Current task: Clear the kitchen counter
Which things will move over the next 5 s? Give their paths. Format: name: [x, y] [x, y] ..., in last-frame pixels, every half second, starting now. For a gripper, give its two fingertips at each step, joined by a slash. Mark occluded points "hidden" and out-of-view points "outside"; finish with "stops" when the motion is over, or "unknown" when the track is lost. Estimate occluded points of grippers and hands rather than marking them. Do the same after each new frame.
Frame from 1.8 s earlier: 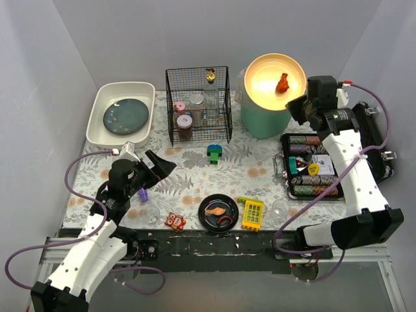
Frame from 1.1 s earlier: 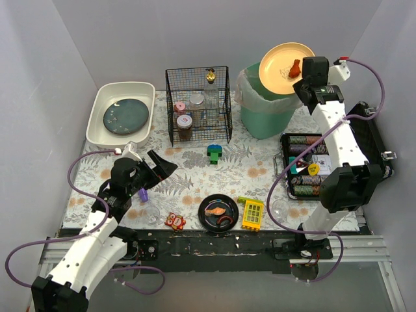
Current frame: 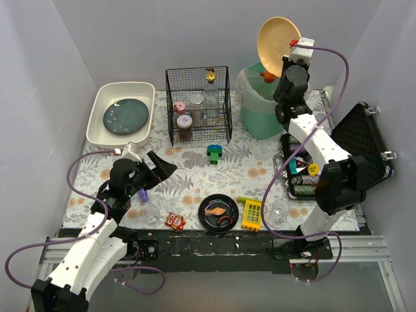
yellow plate: [280, 47] [286, 43] [267, 60] [232, 132] [209, 169] [205, 173] [206, 178] [201, 178] [200, 183] [200, 184] [199, 180]
robot's left gripper: [163, 175]/[178, 167] [163, 175]/[177, 167] [162, 156]/[176, 151] [163, 152]/[176, 149] [165, 159]/[178, 156] [165, 161]/[178, 158] [166, 162]/[178, 158] [176, 171]/[183, 169] [182, 175]/[184, 175] stops
robot's right gripper: [305, 57]/[305, 57] [309, 56]/[309, 56] [296, 76]/[296, 76] [252, 155]/[252, 155] [234, 176]/[234, 176] [229, 177]/[229, 177] [230, 183]/[230, 183] [225, 182]/[225, 182] [224, 185]/[224, 185] [225, 185]/[225, 186] [229, 179]/[239, 182]

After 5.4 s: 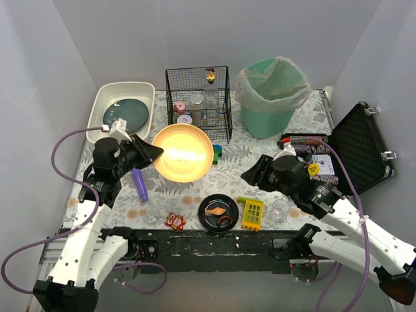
yellow plate: [183, 153] [147, 120] [120, 102] [124, 106] [125, 111] [124, 114] stops
robot's left gripper: [163, 150]/[164, 149] [119, 124]/[119, 123] [103, 110]/[104, 109] [114, 114]/[115, 113] [107, 118]/[112, 109] [105, 129]/[115, 113] [123, 135]/[136, 119] [145, 162]/[159, 150] [154, 173]/[168, 162] stops
robot's right gripper: [242, 175]/[252, 178] [250, 182]/[261, 185] [252, 185]/[263, 188] [247, 186]/[258, 189] [246, 186]/[257, 188] [246, 186]/[257, 188] [238, 196]/[249, 194] [231, 200]/[238, 198] [231, 209]/[238, 207] [231, 213]/[237, 211] [227, 210]/[227, 210]

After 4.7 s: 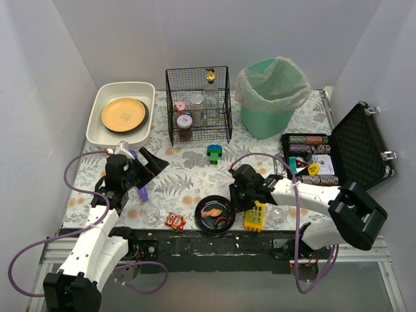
small black plate: [215, 214] [210, 214] [217, 181] [241, 124] [268, 90] [283, 72] [291, 68] [289, 66] [282, 69] [242, 115] [215, 162]
orange toy salmon piece: [211, 213] [207, 213] [214, 179] [239, 121] [268, 87] [281, 70] [283, 71] [278, 80] hidden hidden hidden
curved dark red toy food: [222, 221] [217, 219] [221, 188] [239, 133] [264, 98] [278, 80] [282, 80] hidden hidden hidden hidden
robot's left gripper: [156, 174]/[169, 163] [156, 175]/[169, 164] [156, 175]/[169, 164] [157, 177]/[169, 165] [157, 178]/[169, 167] [157, 178]/[170, 167] [157, 179]/[170, 167] [157, 179]/[170, 168] [157, 177]/[170, 166] [157, 159]/[170, 151] [169, 166]/[180, 161]
robot's right gripper: [231, 212]/[233, 211] [228, 208]/[228, 208] [236, 182]/[236, 182] [258, 137]/[258, 137] [281, 104]/[281, 104] [294, 83]/[294, 83] [305, 78]/[305, 78] [304, 72]/[304, 72] [303, 68]/[303, 68] [267, 112]/[267, 112] [236, 164]/[236, 164]

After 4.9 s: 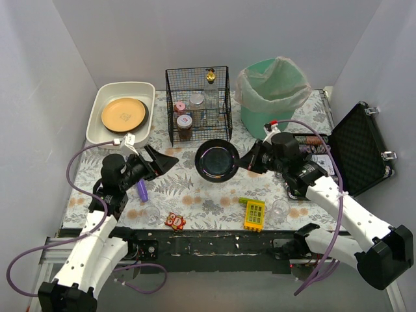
small black plate: [217, 161] [205, 172] [195, 176] [185, 168] [176, 160] [152, 137] [128, 113] [123, 110] [125, 112] stops
robot's left gripper: [167, 164]/[179, 160] [173, 172]/[184, 168] [180, 175]/[185, 174] [184, 177]/[184, 177] [178, 169]/[178, 168] [134, 142]/[134, 141] [114, 113]/[114, 112] [114, 113]/[114, 112] [116, 115]/[117, 113] [113, 122]/[120, 110] [111, 119]/[119, 104]
robot's right gripper: [237, 163]/[237, 163] [224, 174]/[224, 174] [215, 179]/[215, 179] [213, 180]/[213, 180] [218, 173]/[227, 174] [235, 178]/[244, 179] [242, 177]/[251, 178] [238, 182]/[247, 183] [237, 182]/[246, 183] [236, 182]/[245, 182] [244, 183]/[255, 183]

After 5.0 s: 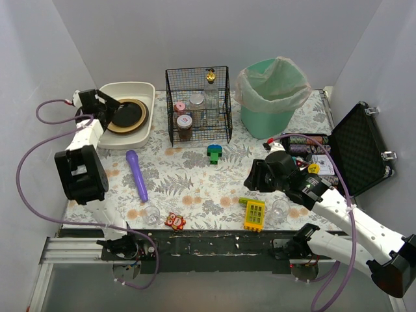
clear drinking glass: [280, 211] [280, 211] [280, 211] [280, 211] [280, 211] [274, 193] [256, 183] [237, 175] [220, 167] [221, 168] [222, 165]
robot's left gripper: [111, 119]/[120, 104] [152, 139]/[166, 128] [152, 156]/[166, 147] [155, 162]/[168, 152] [155, 161]/[168, 151] [158, 162]/[170, 152] [180, 152]/[185, 146] [209, 168]/[213, 163] [215, 164]/[218, 160] stops
robot's right gripper: [245, 183]/[255, 183] [260, 187]/[272, 188] [269, 201]/[282, 203] [270, 205]/[282, 207] [271, 207]/[276, 207] [274, 191]/[274, 191] [245, 163]/[245, 163] [228, 161]/[228, 161] stops

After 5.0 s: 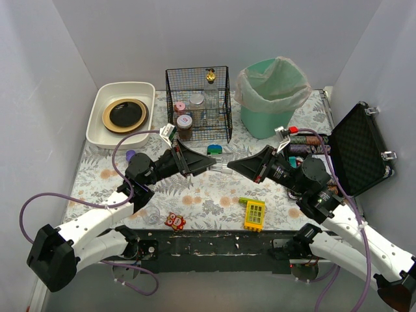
clear drinking glass: [222, 164] [222, 164] [185, 144] [144, 128] [135, 128] [135, 130] [136, 132] [136, 134] [136, 135] [135, 135] hidden
robot's left gripper: [217, 166]/[216, 163] [217, 166]/[216, 164] [176, 146]/[179, 142] [134, 132]/[141, 125] [130, 128]/[138, 123] [128, 127]/[137, 123] [131, 131]/[139, 128] [129, 137]/[144, 132] [131, 137]/[144, 132] [134, 136]/[144, 133] [131, 122]/[141, 118]
robot's right gripper: [230, 163]/[230, 163] [230, 163]/[230, 163] [243, 159]/[249, 159] [256, 166]/[264, 167] [261, 170]/[269, 170] [262, 172]/[270, 173] [261, 173]/[269, 173] [259, 173]/[268, 173] [258, 174]/[266, 174] stops

